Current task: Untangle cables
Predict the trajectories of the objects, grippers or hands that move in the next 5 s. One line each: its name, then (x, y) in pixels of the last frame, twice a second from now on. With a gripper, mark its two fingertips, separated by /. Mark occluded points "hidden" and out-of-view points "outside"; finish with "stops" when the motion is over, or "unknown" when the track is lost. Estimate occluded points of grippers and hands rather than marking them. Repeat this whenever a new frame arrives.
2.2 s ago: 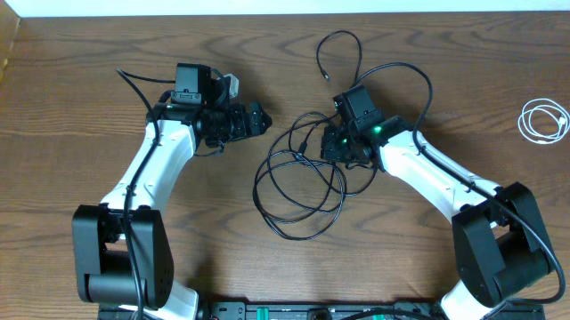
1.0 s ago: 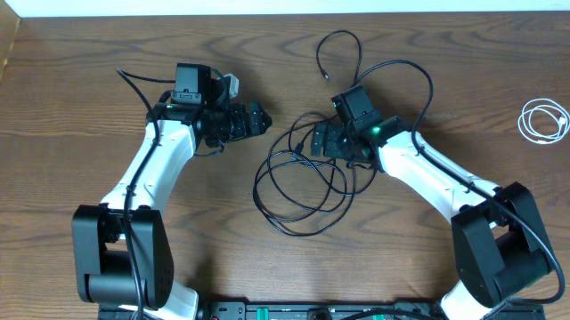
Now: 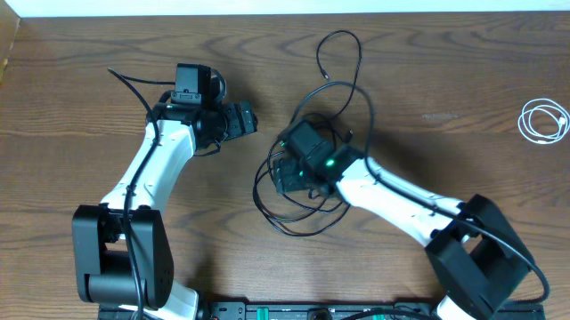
long black cable: (312, 160) (312, 160) (312, 160) (312, 160) (312, 160) (313, 159) (322, 143) (326, 132) (326, 126) (322, 121) (322, 121)
short black cable: (305, 181) (305, 181) (305, 181) (305, 181) (305, 181) (307, 181) (315, 171) (320, 164) (322, 159) (315, 149) (316, 149)
robot's left gripper: (219, 131)/(255, 120) (217, 131)/(253, 120) (217, 131)/(253, 120) (217, 131)/(253, 120) (217, 131)/(253, 120) (217, 131)/(253, 120) (217, 131)/(252, 120) (218, 131)/(253, 120) (235, 127)/(269, 120) (239, 125)/(272, 120) (243, 125)/(275, 121)
robot's right gripper: (275, 179)/(300, 175) (261, 217)/(273, 211) (260, 220)/(277, 211) (263, 218)/(274, 211) (264, 215)/(272, 210) (273, 213)/(273, 213) (279, 184)/(279, 184) (283, 153)/(283, 153) (283, 137)/(283, 137) (272, 129)/(272, 129) (281, 124)/(281, 124)

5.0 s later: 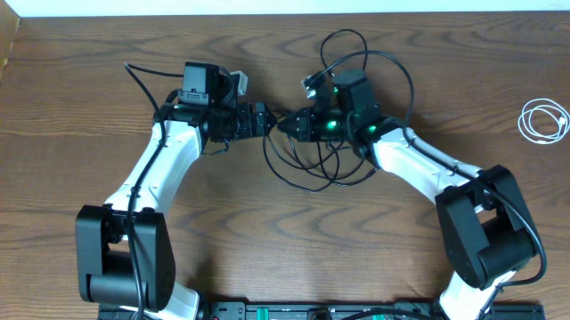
long black cable: (322, 121) (324, 120) (326, 121) (325, 120) (323, 119) (319, 126) (314, 134) (264, 140) (184, 145) (212, 159) (236, 150)
short black cable: (316, 149) (325, 147) (327, 149) (326, 148) (324, 146) (325, 144) (326, 143) (246, 145) (165, 162) (221, 164) (250, 164)
robot's left gripper: (243, 125)/(275, 121) (241, 126)/(275, 122) (253, 130)/(287, 127) (267, 134)/(286, 133) (270, 133)/(283, 132) (264, 131)/(265, 131) (248, 134)/(249, 133) (175, 106)/(176, 105) (147, 86)/(149, 85) (225, 77)/(226, 77) (220, 86)/(221, 85)
robot's right gripper: (281, 124)/(281, 124) (301, 113)/(301, 113) (307, 118)/(307, 118) (302, 121)/(302, 121) (302, 111)/(302, 111) (325, 122)/(325, 122) (365, 129)/(365, 129) (462, 103)/(462, 103) (450, 130)/(463, 131) (396, 161)/(422, 158) (353, 165)/(373, 153)

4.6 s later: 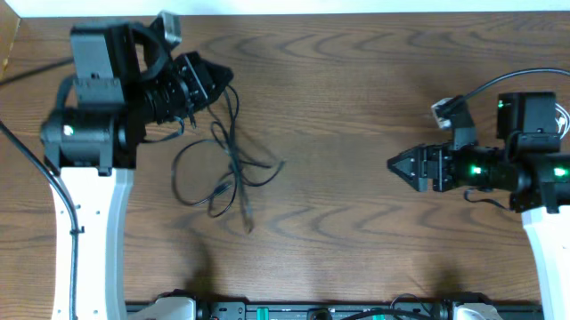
long black cable: (223, 162) (239, 148) (229, 149) (227, 151) (226, 156) (223, 167) (223, 167) (222, 166) (216, 160) (215, 145) (216, 129)
short black cable: (239, 164) (253, 164) (248, 165) (247, 165) (247, 165) (248, 165) (248, 165) (248, 165) (244, 164) (238, 165) (234, 167)
robot's left gripper: (230, 71)/(231, 71) (207, 93)/(208, 92) (187, 133)/(189, 132) (175, 141)/(211, 129) (145, 162)/(186, 150) (188, 180)/(204, 176) (205, 201)/(222, 196) (226, 213)/(227, 213) (217, 149)/(219, 148) (204, 55)/(206, 55) outside
robot's right gripper: (388, 162)/(414, 157) (345, 168)/(365, 155) (314, 176)/(339, 167) (306, 182)/(336, 177) (309, 173)/(342, 169) (306, 168)/(338, 165) (306, 168)/(338, 165) (306, 168)/(338, 165) (305, 180)/(325, 176) (303, 156)/(324, 139) (304, 164)/(329, 146)

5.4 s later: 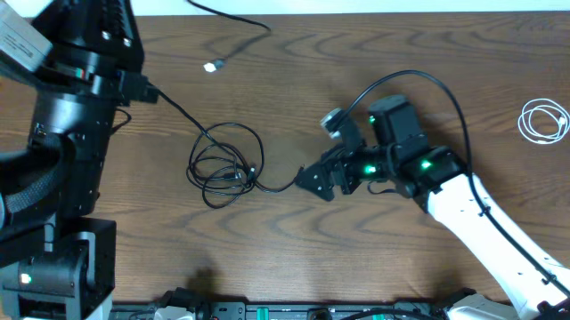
long black cable: (209, 129) (198, 129) (195, 134) (208, 136) (239, 124) (264, 127) (289, 129) (305, 139) (326, 142) (338, 149) (346, 159)
short black cable: (233, 169) (233, 169) (233, 169) (237, 169) (245, 169) (256, 168) (268, 168) (276, 169) (280, 170) (278, 167) (276, 164)
robot's left gripper: outside outside outside outside (145, 53)/(147, 52) (230, 96)/(232, 96) (258, 129)/(259, 129) (300, 156)/(302, 156) (300, 161)/(317, 164) (283, 148)/(312, 148) (232, 120)/(264, 101)
robot's right gripper: (295, 181)/(320, 161) (264, 198)/(291, 167) (234, 201)/(257, 173) (246, 181)/(246, 181) (254, 146)/(254, 146) (300, 108)/(300, 108) (328, 86)/(328, 86) (336, 80)/(336, 80) (383, 66)/(383, 66) (395, 112)/(395, 112) (443, 127)/(443, 127)

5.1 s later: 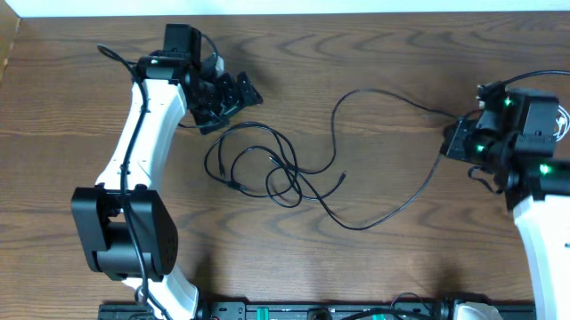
long black cable: (347, 161) (354, 163) (360, 165) (367, 167) (368, 167) (369, 167) (369, 167) (369, 167) (368, 168) (365, 167) (356, 158)
robot's right gripper: (448, 131)/(448, 131) (472, 144)/(472, 144) (458, 149)/(487, 173) (451, 175)/(484, 206) (463, 151)/(501, 177) (377, 175)/(410, 177) (325, 197)/(334, 189) (313, 210)/(321, 199) (317, 225)/(330, 209) (330, 224)/(330, 224) (315, 188)/(315, 188)

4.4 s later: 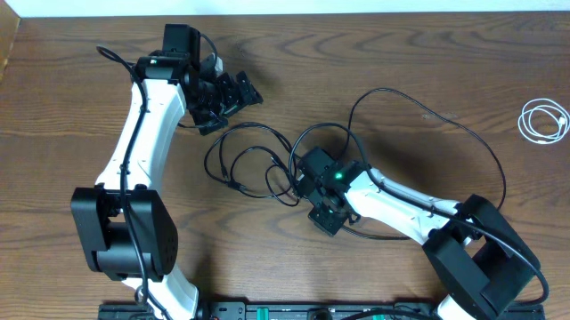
long black cable: (367, 169) (358, 160) (349, 149) (343, 137) (347, 134) (357, 134) (365, 136) (366, 136) (364, 157) (366, 176) (366, 176)
short black cable: (276, 164) (275, 162) (275, 157) (277, 150) (277, 150) (278, 150) (282, 151) (283, 151) (284, 154) stops
robot's right gripper: (326, 220)/(326, 220) (318, 202)/(318, 202) (325, 152)/(325, 152) (331, 111)/(331, 111) (361, 80)/(361, 80) (418, 81)/(418, 81) (476, 85)/(476, 85) (407, 74)/(407, 74) (407, 92)/(407, 92) (405, 105)/(405, 97) (384, 124)/(391, 119)

